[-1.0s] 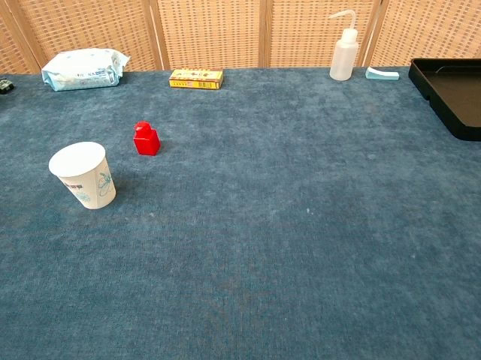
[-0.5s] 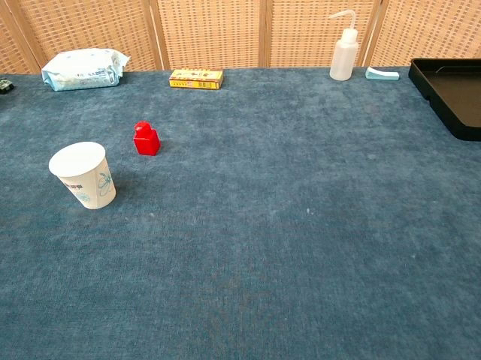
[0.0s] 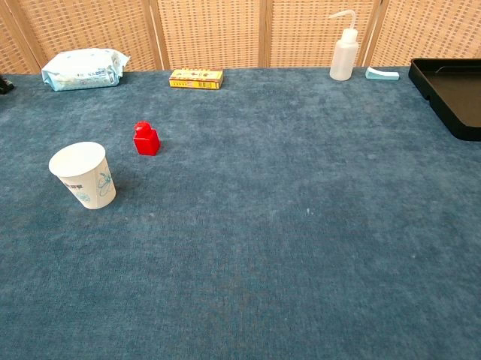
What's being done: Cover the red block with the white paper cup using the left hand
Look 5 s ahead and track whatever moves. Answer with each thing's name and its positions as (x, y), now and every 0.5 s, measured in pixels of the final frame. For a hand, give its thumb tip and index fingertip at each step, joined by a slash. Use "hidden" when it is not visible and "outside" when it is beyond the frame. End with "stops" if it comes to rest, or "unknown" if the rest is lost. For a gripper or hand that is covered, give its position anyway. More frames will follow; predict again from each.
white paper cup: (83, 175) (83, 175) (83, 175) (82, 175) (89, 170) (81, 167) (77, 163) (81, 159) (80, 161) (76, 164) (83, 152)
left robot hand: outside (68, 191)/(107, 133) (76, 190)/(108, 141) (79, 188)/(104, 152) (81, 177)/(101, 147) (73, 171)/(92, 140) (60, 172)/(86, 135) (51, 167)/(86, 132) (66, 174)/(103, 142) (77, 179)/(107, 156) (88, 166)/(112, 141)

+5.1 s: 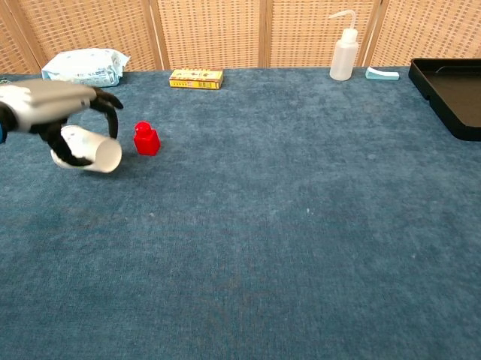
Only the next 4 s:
white paper cup: (85, 149) (115, 84) (132, 83) (138, 103) (136, 119) (141, 137) stops
left robot hand: (90, 162)/(113, 137) (112, 76)/(118, 45) (118, 67)/(126, 51) (126, 88)/(133, 74) (123, 106)/(129, 90) (111, 121)/(113, 71) (83, 104)/(87, 36) outside outside

